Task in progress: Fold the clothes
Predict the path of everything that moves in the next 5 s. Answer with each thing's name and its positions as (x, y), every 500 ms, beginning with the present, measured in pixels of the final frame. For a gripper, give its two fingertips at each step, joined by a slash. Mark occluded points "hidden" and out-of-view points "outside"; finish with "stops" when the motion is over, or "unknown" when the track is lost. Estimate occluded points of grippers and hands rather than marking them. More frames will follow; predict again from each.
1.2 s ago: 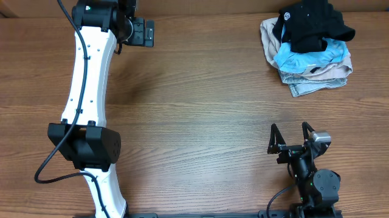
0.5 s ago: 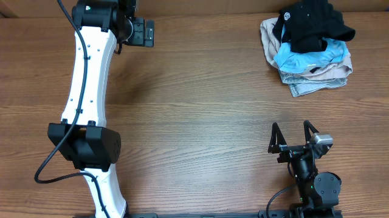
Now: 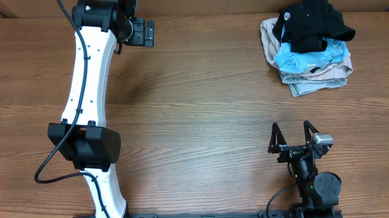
robot's left gripper: (117, 36)/(149, 37) (119, 36)/(151, 38) (118, 64)/(150, 67) (109, 88)/(143, 90) (105, 115)/(139, 117) (103, 122)/(137, 124) (105, 127)/(138, 129) stops

